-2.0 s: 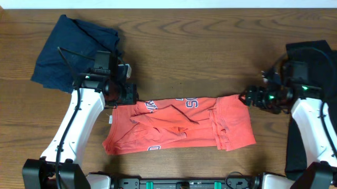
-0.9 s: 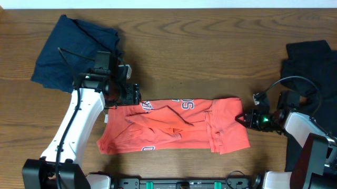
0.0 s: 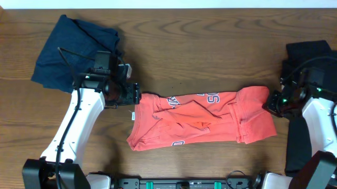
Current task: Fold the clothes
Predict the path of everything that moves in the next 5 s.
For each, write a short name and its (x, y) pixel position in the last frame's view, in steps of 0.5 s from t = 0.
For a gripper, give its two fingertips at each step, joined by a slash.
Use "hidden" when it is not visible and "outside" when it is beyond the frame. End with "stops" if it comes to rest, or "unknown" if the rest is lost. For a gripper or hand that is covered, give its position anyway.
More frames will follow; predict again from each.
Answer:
red printed T-shirt: (201, 119) (191, 119) (183, 120) stops
robot's right gripper: (264, 106)/(264, 106) (233, 108)/(233, 108) (209, 109)/(213, 109) (207, 110)/(214, 110) (195, 115)/(201, 114) (210, 124)/(213, 123) (192, 118)/(199, 116) (196, 93)/(211, 90) (208, 84)/(208, 84) (207, 99)/(216, 99) (197, 125)/(208, 121)

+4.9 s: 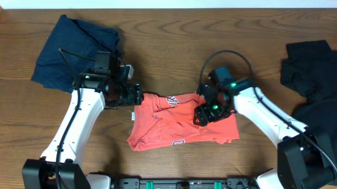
robot's left gripper: (127, 99)/(144, 98) (126, 99)/(144, 98) (155, 81)/(165, 83) (191, 86)/(201, 91) (201, 95)/(208, 99) (208, 88)/(209, 88) (196, 81)/(202, 84) (203, 94)/(211, 98) (202, 93)/(209, 97) (204, 95)/(210, 99) (205, 92)/(205, 92)
robot's right gripper: (195, 123)/(208, 118) (197, 135)/(198, 135) (219, 112)/(231, 114) (219, 127)/(231, 131) (219, 133)/(223, 135) (223, 138)/(223, 138) (217, 138)/(225, 141) (208, 130)/(218, 130) (207, 140)/(207, 140) stops

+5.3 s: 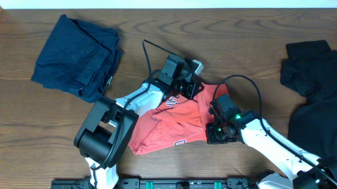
red printed T-shirt: (181, 118) (181, 118) (181, 118) (181, 118) (181, 118) (181, 119) (181, 120) (181, 120) (182, 120) (185, 120) (188, 121)
robot's left gripper: (202, 86)/(204, 87) (196, 86)/(203, 89) (200, 98)/(200, 98) (199, 89)/(199, 89) (195, 82)/(200, 84) (172, 87)/(182, 89) (132, 104)/(151, 103) (123, 116)/(147, 114) (130, 124)/(150, 121) (150, 125)/(163, 120) (161, 129)/(165, 128)
robot's right gripper: (209, 139)/(209, 139) (210, 139)/(210, 139) (209, 138)/(209, 138) (209, 138)/(209, 138) (209, 140)/(211, 140) (206, 115)/(212, 114) (211, 111)/(212, 111) (208, 110)/(210, 111) (208, 108)/(211, 108) stops

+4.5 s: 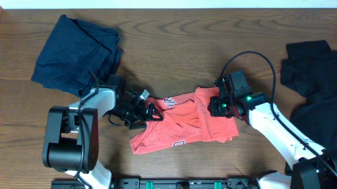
red printed T-shirt: (185, 120) (188, 121) (189, 122) (186, 123) (183, 124) (172, 123) (169, 118) (178, 120) stops
robot's left gripper: (150, 125)/(163, 120) (161, 129)/(165, 128) (156, 133)/(158, 133) (151, 125)/(163, 120) (156, 127)/(157, 127) (141, 113)/(142, 113) (159, 107)/(160, 107) (184, 111)/(193, 112) (190, 118)/(197, 118) (176, 116)/(181, 116) (165, 116)/(166, 116)
robot's right gripper: (208, 108)/(212, 108) (209, 108)/(212, 108) (209, 108)/(212, 108) (209, 108)/(212, 108) (210, 109)/(212, 109) (225, 99)/(228, 99) (227, 101)/(229, 102) (227, 101)/(230, 101) (226, 101)/(232, 101) stops

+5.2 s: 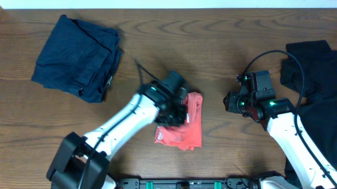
red printed T-shirt: (180, 121) (182, 122) (183, 122) (183, 121) (183, 121) (188, 119) stops
robot's left gripper: (184, 125)/(184, 125) (178, 126)/(181, 126) (160, 111)/(169, 111) (162, 116)/(170, 116) (164, 118)/(172, 118) (165, 118)/(172, 118) (173, 114)/(179, 114) (177, 120)/(181, 121) stops
robot's right gripper: (224, 100)/(234, 101) (207, 104)/(221, 102) (192, 117)/(195, 116) (203, 109)/(217, 106) (191, 104)/(203, 100) (210, 101)/(217, 101) (206, 95)/(218, 94) (221, 98)/(222, 98) (209, 91)/(222, 90) (217, 95)/(217, 95) (216, 92)/(228, 93)

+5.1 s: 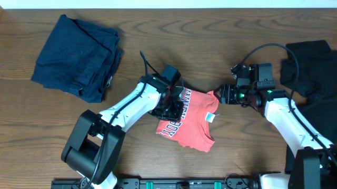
robot's left gripper: (176, 120)/(181, 121) (176, 120)/(181, 121) (176, 120)/(180, 121) (175, 120)/(180, 121) (175, 119)/(180, 120) (175, 119)/(180, 120) (175, 119)/(180, 120) (162, 118)/(174, 118) (181, 100)/(181, 100) (184, 105)/(185, 105) (172, 105)/(178, 105)
robot's right gripper: (214, 93)/(227, 93) (217, 94)/(217, 94) (224, 94)/(225, 94) (226, 94)/(228, 95) (208, 95)/(212, 94) (209, 93)/(214, 92) (210, 104)/(211, 104) (214, 97)/(221, 95) (198, 105)/(199, 105) (193, 114)/(195, 115) (195, 102)/(200, 101)

